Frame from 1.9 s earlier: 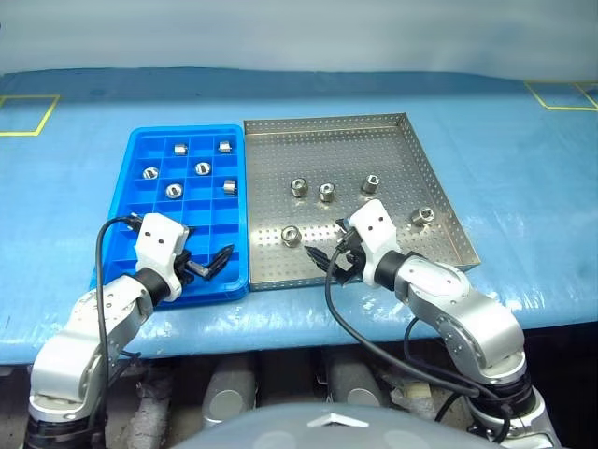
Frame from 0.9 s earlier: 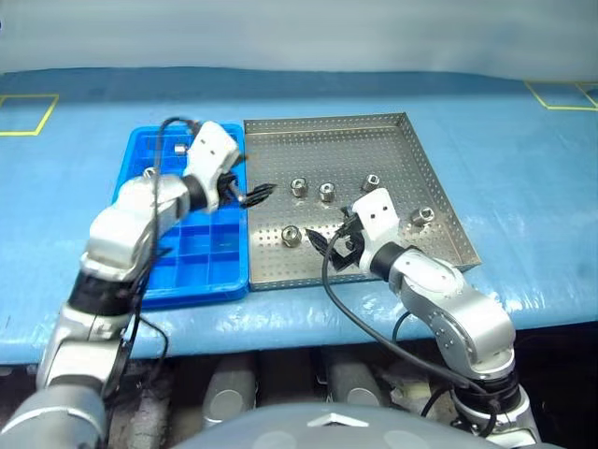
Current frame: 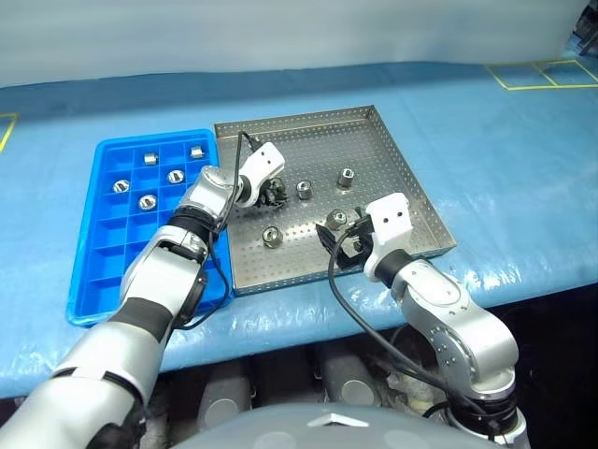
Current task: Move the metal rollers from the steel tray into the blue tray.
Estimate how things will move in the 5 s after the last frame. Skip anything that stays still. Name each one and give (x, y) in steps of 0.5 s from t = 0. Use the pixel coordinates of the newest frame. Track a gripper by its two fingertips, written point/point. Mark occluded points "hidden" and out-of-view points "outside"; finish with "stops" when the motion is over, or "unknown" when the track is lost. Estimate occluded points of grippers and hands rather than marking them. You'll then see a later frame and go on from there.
metal roller: (277, 186) (255, 159) (150, 180) (149, 204) (141, 217) (119, 229) (110, 236) hidden hidden (152, 210) (135, 220)
metal roller: (272, 237) (267, 238) hidden hidden (285, 235) (275, 235) (268, 236) (240, 191) (203, 203) (165, 232) (158, 240)
metal roller: (304, 190) (298, 189) (330, 193) (336, 194) (323, 191) (307, 190) (299, 189) (300, 190) (316, 192) (335, 194) (321, 192)
metal roller: (336, 220) (331, 219) (360, 226) (365, 227) (353, 224) (338, 220) (332, 218) (332, 219) (347, 223) (364, 227) (351, 224)
metal roller: (346, 177) (339, 176) (373, 185) (380, 187) (366, 183) (348, 178) (341, 176) (342, 177) (359, 181) (379, 187) (363, 183)
metal roller: hidden hidden (432, 222) (431, 222) (418, 214) (401, 206) (393, 203) (394, 204) (410, 212) (430, 222) (415, 215)
left gripper: (278, 179)/(286, 197) (259, 152)/(266, 166) (155, 171)/(169, 179) (149, 196)/(164, 196) (245, 170)/(271, 195) (278, 204)/(299, 233) (274, 225)/(282, 248) (246, 180)/(257, 196) (206, 193)/(220, 202) (163, 224)/(179, 226) (210, 205)/(227, 216)
right gripper: (316, 224)/(357, 208) (313, 221)/(353, 203) (250, 235)/(281, 205) (234, 242)/(264, 210) (293, 238)/(326, 216) (319, 242)/(357, 226) (321, 239)/(361, 226) (301, 233)/(337, 215) (264, 241)/(295, 215) (225, 254)/(251, 219) (252, 246)/(284, 218)

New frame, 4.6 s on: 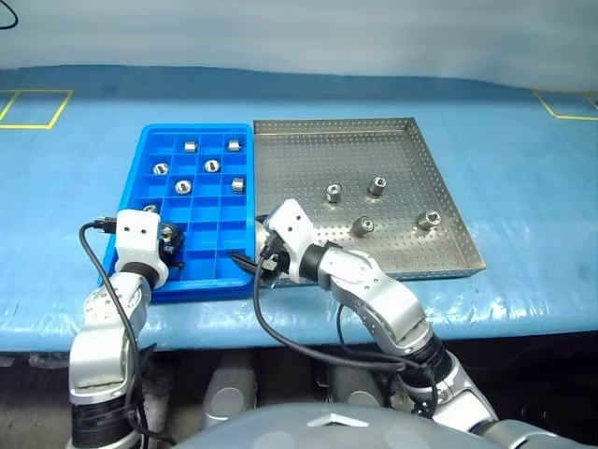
metal roller: (149, 211) (131, 222) (113, 233) (88, 251) (81, 255) hidden (156, 209) (152, 211) (147, 213) (135, 220) (132, 221)
metal roller: (167, 231) (156, 242) (144, 253) (122, 269) (118, 273) hidden (183, 232) (179, 234) (176, 236) (163, 243) (162, 244)
metal roller: (334, 194) (318, 192) (302, 190) (285, 192) (265, 180) (183, 172) (131, 250) (132, 259) (132, 269) (125, 283) (123, 285)
metal roller: (363, 226) (348, 223) (334, 219) (314, 216) (309, 216) hidden (368, 228) hidden hidden (349, 224) (343, 221)
metal roller: (377, 186) (360, 182) (344, 178) (320, 174) (315, 173) (342, 177) (383, 188) (380, 187) (378, 186) (364, 182) (362, 181)
metal roller: (428, 221) (412, 213) (396, 205) (373, 196) (367, 195) (393, 204) (435, 224) (431, 222) (428, 220) (416, 214) (413, 213)
left gripper: (166, 223)/(182, 230) (221, 200)/(239, 213) (275, 177)/(295, 196) (293, 184)/(311, 197) (270, 171)/(283, 176) (183, 159)/(206, 162) (128, 236)/(152, 231) (165, 217)/(196, 221) (203, 198)/(240, 210) (263, 196)/(299, 221) (265, 209)/(299, 236)
right gripper: (228, 253)/(256, 218) (258, 245)/(291, 218) (289, 237)/(327, 219) (305, 231)/(345, 216) (301, 228)/(340, 214) (275, 232)/(311, 211) (218, 254)/(245, 218) (247, 239)/(278, 211) (276, 224)/(312, 205) (316, 211)/(356, 198) (318, 213)/(349, 202)

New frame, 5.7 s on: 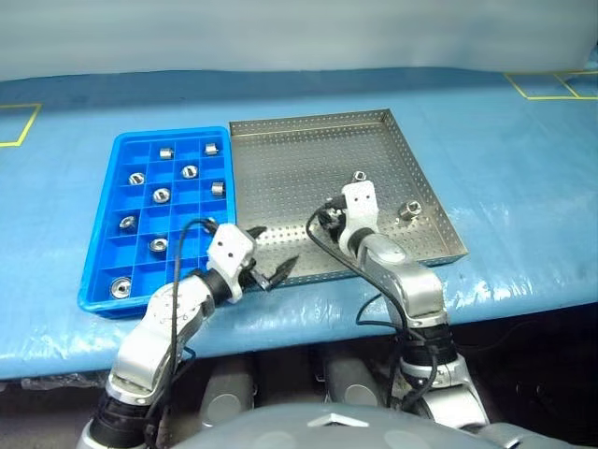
metal roller: (128, 223) (153, 210) (171, 201) (170, 201) (159, 206) (143, 215) (144, 214) (156, 208) (169, 202) (156, 209) (134, 220)
metal roller: (159, 245) (181, 234) (196, 226) (195, 227) (185, 231) (170, 238) (171, 237) (183, 233) (194, 228) (194, 228) (163, 243)
metal roller: (121, 287) hidden hidden hidden hidden (133, 278) (132, 279) hidden (157, 262) hidden (126, 284)
metal roller: (334, 218) (272, 205) (232, 205) (227, 207) (214, 211) (201, 215) (204, 216) (215, 211) (227, 208) (215, 212) (196, 219)
metal roller: (358, 180) (383, 188) (400, 194) (400, 193) (399, 193) hidden (331, 177) (253, 189) (238, 227) (241, 236) (224, 241)
metal roller: (410, 210) (434, 223) (451, 233) (451, 233) (441, 226) (427, 217) (427, 219) (439, 226) (452, 233) (452, 233) hidden
left gripper: (266, 227)/(299, 256) (199, 225)/(243, 243) (168, 227)/(216, 242) (177, 220)/(224, 236) (201, 221)/(246, 238) (237, 220)/(276, 242) (220, 224)/(261, 244) (181, 235)/(226, 250) (177, 235)/(221, 251) (203, 218)/(247, 236) (226, 212)/(267, 234)
right gripper: (321, 214)/(339, 208) (261, 203)/(276, 194) (221, 205)/(237, 192) (221, 191)/(244, 175) (278, 168)/(311, 158) (354, 166)/(390, 168) (320, 172)/(339, 169) (244, 191)/(261, 180) (230, 227)/(247, 209) (311, 205)/(342, 197) (404, 194)/(447, 204)

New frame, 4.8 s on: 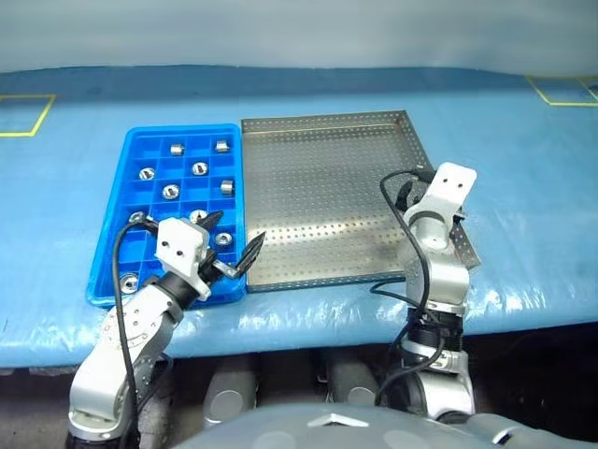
left gripper: (222, 211)/(265, 232) (224, 215)/(265, 236) (221, 219)/(262, 239) (220, 221)/(261, 240) (218, 222)/(258, 241) (215, 223)/(255, 241) (209, 224)/(250, 242) stops
right gripper: (411, 181)/(456, 190) (401, 197)/(446, 206) (397, 203)/(444, 210) (403, 204)/(444, 216) (402, 202)/(437, 219) (402, 205)/(426, 221) (382, 197)/(406, 210) (409, 199)/(443, 219) (412, 190)/(443, 210) (421, 192)/(445, 208) (427, 193)/(444, 208)

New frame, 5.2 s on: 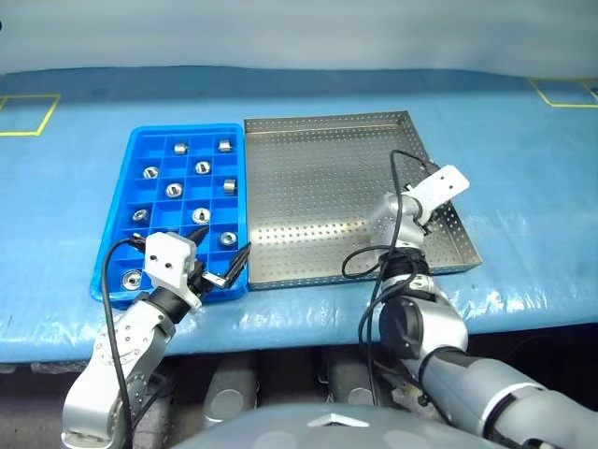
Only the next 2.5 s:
metal roller: (140, 216) (146, 213) (165, 204) (173, 200) hidden hidden
metal roller: hidden (175, 237) (191, 230) (199, 227) hidden hidden
metal roller: (132, 280) (136, 276) (151, 265) (160, 260) hidden hidden
metal roller: (201, 216) (206, 214) (223, 209) (231, 208) (219, 211) (206, 215)
metal roller: (228, 239) (232, 238) (247, 235) hidden hidden (233, 239)
metal roller: hidden (284, 176) (212, 230) (210, 261) (207, 266) (196, 268)
left gripper: (209, 225)/(250, 242) (182, 239)/(227, 252) (142, 270)/(193, 272) (145, 259)/(196, 264) (168, 221)/(215, 232) (181, 196)/(225, 210)
right gripper: (430, 194)/(444, 208) (275, 173)/(292, 167) (202, 236)/(217, 218) (201, 260)/(223, 237) (255, 230)/(287, 207) (301, 202)/(336, 181)

